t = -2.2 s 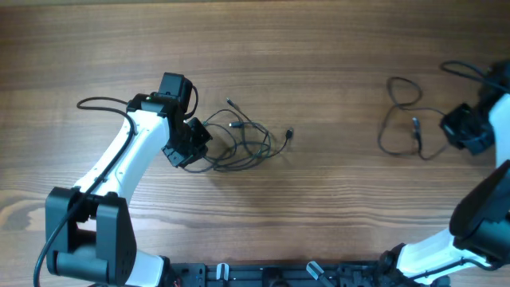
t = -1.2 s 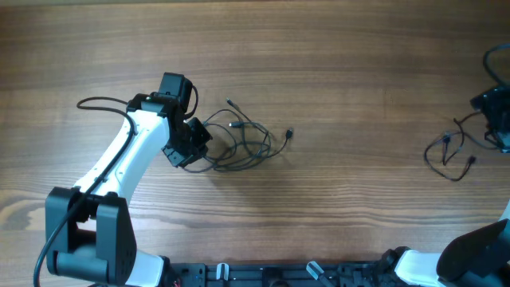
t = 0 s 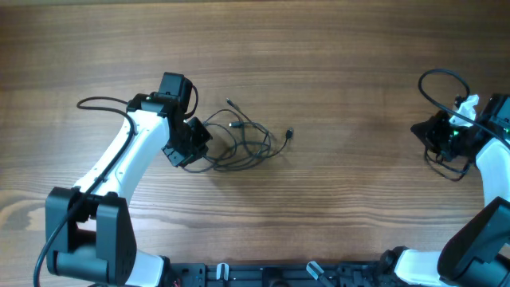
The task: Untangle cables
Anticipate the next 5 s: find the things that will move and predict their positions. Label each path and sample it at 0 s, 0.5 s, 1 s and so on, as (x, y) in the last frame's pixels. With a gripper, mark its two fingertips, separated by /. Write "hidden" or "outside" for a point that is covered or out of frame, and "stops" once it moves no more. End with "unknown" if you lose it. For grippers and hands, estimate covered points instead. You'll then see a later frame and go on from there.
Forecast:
black USB cable: (242, 142) (244, 141) (247, 140) (250, 139) (250, 139) (250, 139) (250, 139) (252, 139) (253, 139) (261, 137) (271, 133)
robot's left gripper: (202, 156)/(204, 154) (210, 142)/(210, 142) (215, 145)/(243, 134) (206, 154)/(236, 142) (209, 154)/(234, 144) (209, 154)/(234, 144) (209, 154)/(234, 144) (209, 154)/(234, 144) (209, 154)/(234, 145) (216, 151)/(225, 148) (212, 151)/(212, 151)
robot's right gripper: (413, 128)/(413, 128) (402, 125)/(403, 125) (300, 136)/(315, 138) (278, 148)/(295, 152) (262, 143)/(277, 150) (253, 155)/(268, 164) (257, 159)/(272, 169) (262, 151)/(279, 161) (260, 154)/(267, 158) (263, 155)/(266, 156) (291, 129)/(291, 129)

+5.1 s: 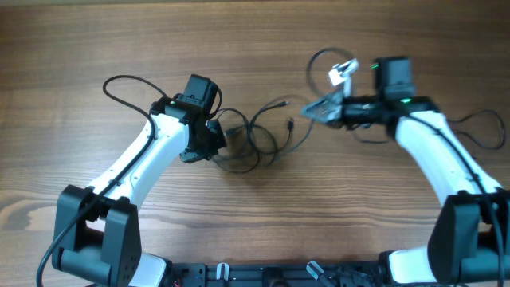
black USB cable: (273, 132) (324, 144) (333, 146) (326, 138) (343, 103) (387, 61) (424, 46) (460, 57) (467, 120) (463, 133) (462, 136)
thin black cable: (239, 143) (234, 146) (226, 151) (218, 155) (241, 143) (258, 137) (267, 136) stops
robot's left gripper: (212, 152)/(212, 152) (169, 164)/(170, 164) (140, 171)/(140, 171) (107, 188)/(107, 187) (150, 164)/(150, 164) (181, 158)/(182, 158) (181, 162)/(182, 161) stops
robot's right gripper: (303, 111)/(303, 112) (390, 136)/(390, 137) (403, 141)/(404, 142) (400, 129)/(400, 129) (386, 66)/(386, 66) (408, 25)/(408, 25) outside (504, 10)/(504, 11) outside (508, 110)/outside (468, 135)/(490, 158)

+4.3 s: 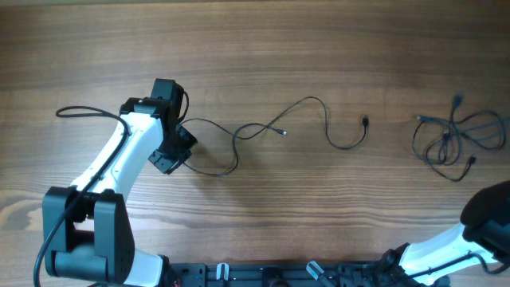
black USB cable: (464, 132) (463, 135) (463, 139) (465, 146) (467, 150) stops
thin black cable: (267, 136) (267, 136) (267, 136) (267, 136) (283, 132) (296, 130) stops
robot's left gripper: (181, 162)/(182, 162) (182, 163)/(182, 163) (182, 163)/(182, 163) (182, 162)/(182, 161) (207, 146)/(208, 145) (212, 159)/(218, 158) (148, 146)/(182, 125) (122, 170)/(142, 134) (123, 173)/(143, 137) stops
robot's right gripper: outside (479, 127)/(500, 151) (438, 130)/(462, 161) (417, 143)/(444, 173) (397, 129)/(422, 156) (325, 123)/(357, 131) (263, 122)/(297, 126) (241, 138)/(262, 112) (245, 137)/(255, 127) (248, 140)/(256, 132) (251, 137)/(253, 135)

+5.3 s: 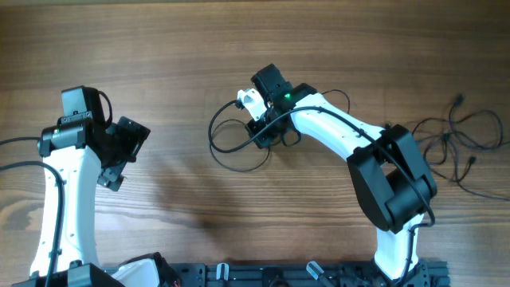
thin black cable: (296, 131) (378, 109) (451, 90) (461, 97) (470, 102) (471, 100) stops
robot's left gripper: (123, 175)/(144, 139) (123, 177)/(144, 141) (127, 184)/(148, 149) (127, 185)/(148, 149) (127, 186)/(148, 151) (127, 186)/(148, 151) (128, 185)/(149, 150) (181, 141)/(214, 125) (160, 141)/(199, 133) (145, 158)/(184, 143) (141, 163)/(182, 147)
robot's right gripper: (252, 136)/(253, 136) (292, 60)/(292, 60) outside outside outside (497, 81)/outside (484, 76)/outside (385, 65)/(420, 78) (325, 79)/(363, 78) (337, 109)/(378, 110) (349, 116)/(392, 115)

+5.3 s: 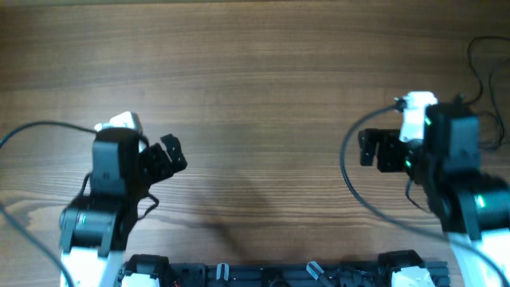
robot's right gripper: (361, 134)/(406, 134) (373, 135)/(422, 136) (362, 136)/(408, 138) (365, 165)/(410, 166) (374, 146)/(420, 146) (377, 138)/(423, 136) (357, 149)/(401, 144) (358, 150)/(403, 143) stops

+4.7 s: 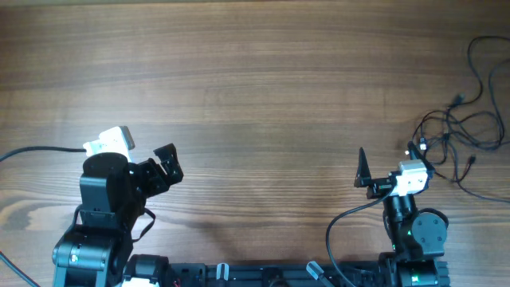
robot's left gripper: (131, 162)/(172, 147) (131, 162)/(172, 147) (132, 164)/(172, 154) (141, 147)/(182, 150) (150, 144)/(193, 154) (145, 151)/(188, 155) stops

